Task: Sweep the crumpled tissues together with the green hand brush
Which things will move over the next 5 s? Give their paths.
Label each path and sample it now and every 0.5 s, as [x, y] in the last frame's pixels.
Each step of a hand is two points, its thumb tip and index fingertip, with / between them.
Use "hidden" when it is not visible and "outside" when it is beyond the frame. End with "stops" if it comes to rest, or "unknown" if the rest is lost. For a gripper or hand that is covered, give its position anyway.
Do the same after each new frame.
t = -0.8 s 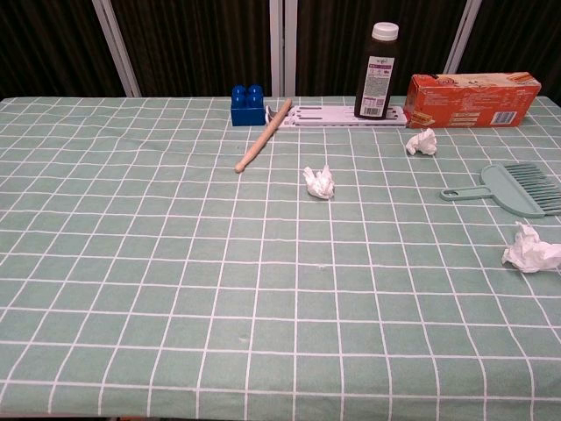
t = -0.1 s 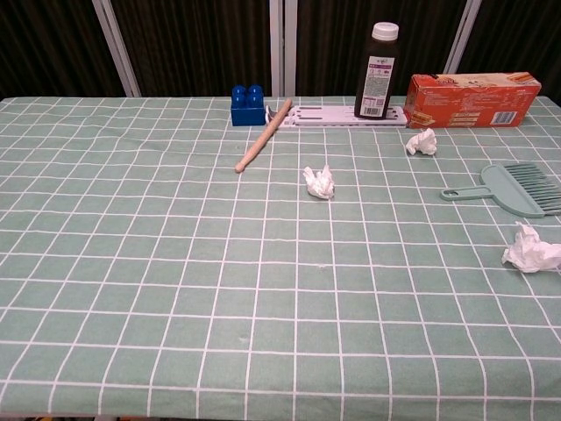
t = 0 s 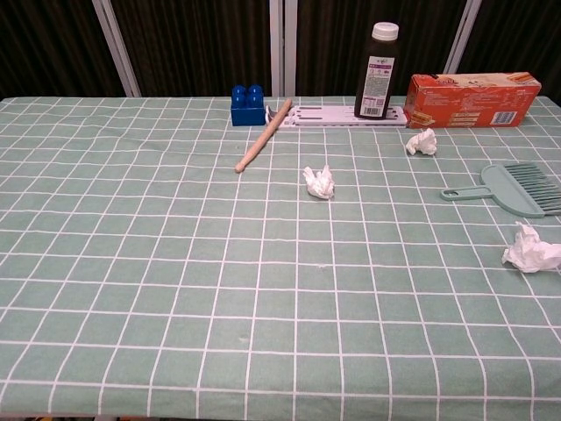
green hand brush: [510, 190] [510, 190] [512, 191] [512, 191] [513, 191] [506, 156] [452, 137] [375, 147] [350, 143] [441, 148] hidden
small crumpled white tissue: [422, 143] [422, 143] [422, 143] [422, 143] [422, 143] [422, 143] [418, 144] [368, 155] [325, 163] stops
five-fingered robot hand: outside [494, 184]/[463, 156] [479, 197]/[456, 174] [473, 201]/[452, 180] [471, 200]/[456, 184] [464, 157]/[453, 141] [417, 123]/[410, 108] [347, 121]/[342, 107] [327, 111]/[318, 91] [424, 112]/[417, 86] outside

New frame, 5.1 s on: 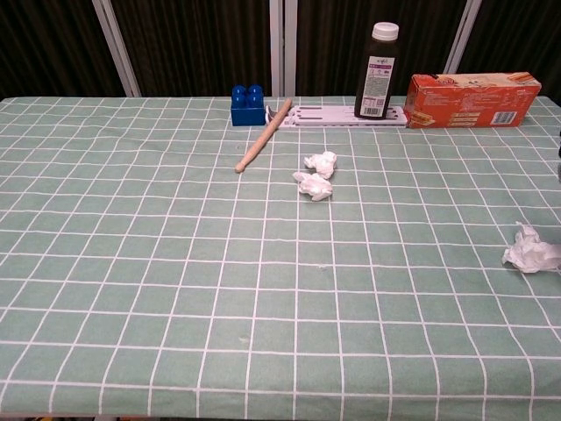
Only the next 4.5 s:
green hand brush: hidden [476, 203] [378, 170] [329, 144] [333, 137] [326, 135] [306, 147] [332, 150] [441, 156] [482, 181]
small crumpled white tissue: [322, 164] [322, 164] [322, 164] [322, 164] [322, 164] [320, 165] [306, 174] [288, 185] stops
medium crumpled white tissue: [314, 185] [314, 185] [312, 185] [307, 184] [308, 183] [309, 182] [298, 194] [283, 210] stops
large crumpled white tissue: [532, 251] [456, 235] [371, 216] [328, 205] [326, 204] [325, 203] [323, 211] [321, 222] stops
five-fingered robot hand: outside [461, 160]/[458, 140] [355, 132]/[356, 113] [303, 107]/[304, 92] [302, 105]/[297, 90] [292, 106]/[285, 91] [273, 117]/[264, 101] [302, 120]/[289, 102] [400, 145]/[387, 128] [470, 167]/[449, 141]

